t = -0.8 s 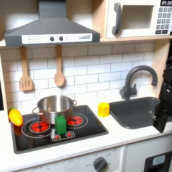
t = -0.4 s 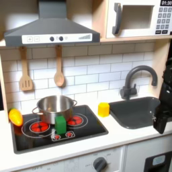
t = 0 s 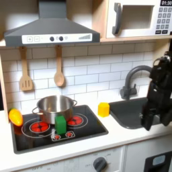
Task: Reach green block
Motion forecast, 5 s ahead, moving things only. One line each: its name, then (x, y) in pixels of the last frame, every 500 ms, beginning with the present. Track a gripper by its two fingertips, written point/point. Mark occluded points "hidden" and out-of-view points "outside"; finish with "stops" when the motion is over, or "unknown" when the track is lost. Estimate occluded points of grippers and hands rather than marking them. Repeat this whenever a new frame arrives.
gripper: (147, 127)/(162, 123) (127, 126)/(143, 123) (108, 125)/(124, 122) (95, 122)/(111, 119) (86, 119)/(101, 117) (77, 117)/(92, 115) (71, 116)/(85, 114) (65, 115)/(79, 113) (58, 114)/(73, 111) (55, 115)/(69, 112) (56, 117)/(70, 115)

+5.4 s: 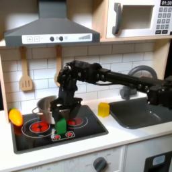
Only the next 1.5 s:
gripper: (56, 118)/(70, 116) (55, 120)/(69, 118) (52, 122)/(66, 120) (53, 128)/(66, 126)

